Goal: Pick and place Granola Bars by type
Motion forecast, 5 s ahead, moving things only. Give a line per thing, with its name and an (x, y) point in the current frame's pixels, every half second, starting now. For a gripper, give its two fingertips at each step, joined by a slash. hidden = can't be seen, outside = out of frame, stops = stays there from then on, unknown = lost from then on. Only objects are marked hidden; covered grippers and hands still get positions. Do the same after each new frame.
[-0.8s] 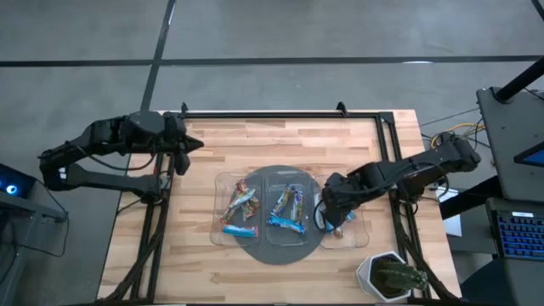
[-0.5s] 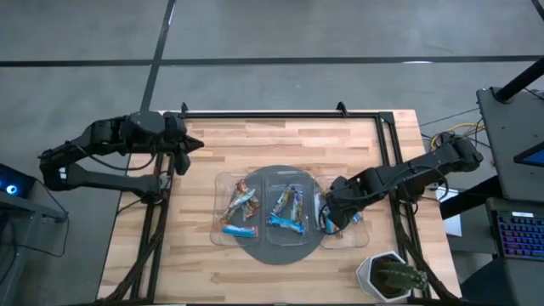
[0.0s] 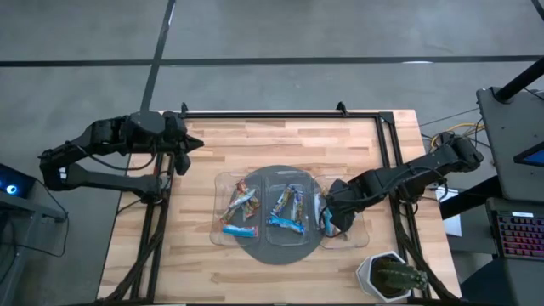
robot's left gripper: (204, 143)/(204, 143) (212, 139)/(212, 139) (209, 135)/(209, 135) (210, 141)/(210, 141) (209, 153)/(209, 153) (212, 163)/(212, 163) (215, 162)/(215, 162) (217, 171)/(217, 171) stops
robot's right gripper: (343, 214)/(349, 206) (307, 207)/(308, 199) (315, 165)/(315, 165) (331, 155)/(331, 155) (340, 162)/(340, 162) (337, 169)/(337, 169) (337, 168)/(337, 168) (336, 172)/(336, 172) (335, 175)/(335, 175) (336, 173)/(336, 173) (340, 171)/(340, 171)

